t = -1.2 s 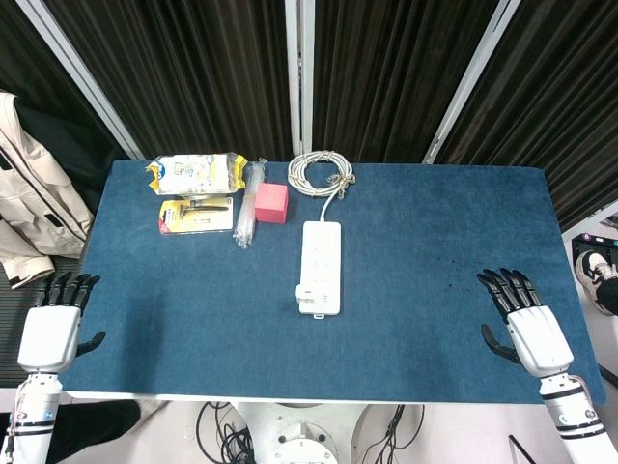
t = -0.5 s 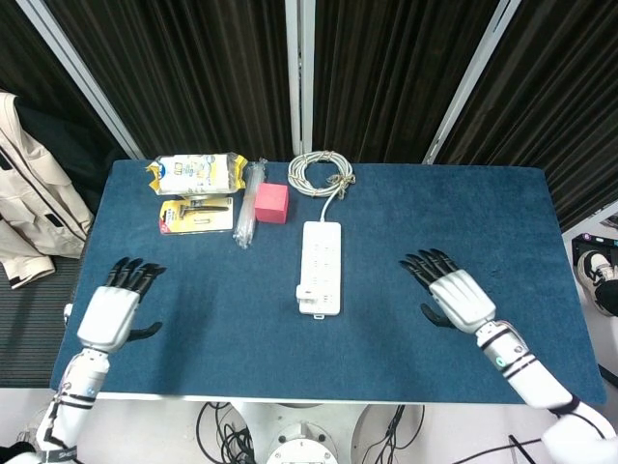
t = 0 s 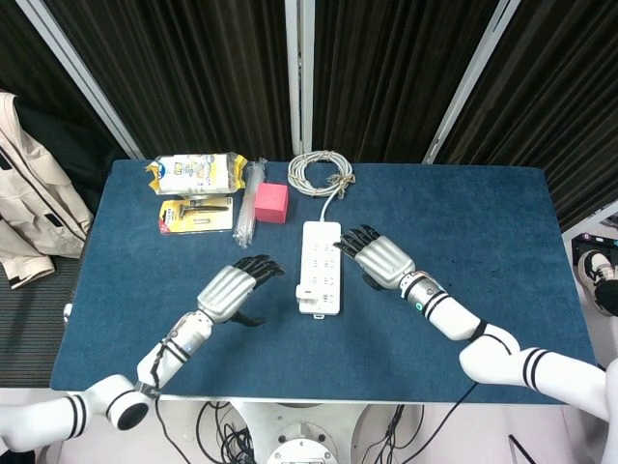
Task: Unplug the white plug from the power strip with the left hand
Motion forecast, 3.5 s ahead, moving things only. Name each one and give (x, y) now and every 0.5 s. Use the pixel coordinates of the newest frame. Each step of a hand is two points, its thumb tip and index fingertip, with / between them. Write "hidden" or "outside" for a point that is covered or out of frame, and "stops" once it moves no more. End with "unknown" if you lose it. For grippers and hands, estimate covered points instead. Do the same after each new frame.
white plug: (305, 292) (305, 292) (305, 292) (306, 291) (306, 289) (305, 288) (267, 276) (232, 271)
left hand: (265, 321)/(285, 273) (313, 322)/(331, 283) (312, 309)/(325, 288) (311, 304)/(323, 288) (312, 301)/(322, 286) (312, 299)/(321, 284) (268, 288)/(278, 269) (224, 283)/(229, 235)
right hand: (364, 276)/(334, 245) (356, 273)/(327, 245) (356, 272)/(331, 247) (356, 271)/(332, 248) (356, 272)/(333, 251) (352, 274)/(331, 254) (372, 267)/(345, 237) (437, 276)/(420, 227)

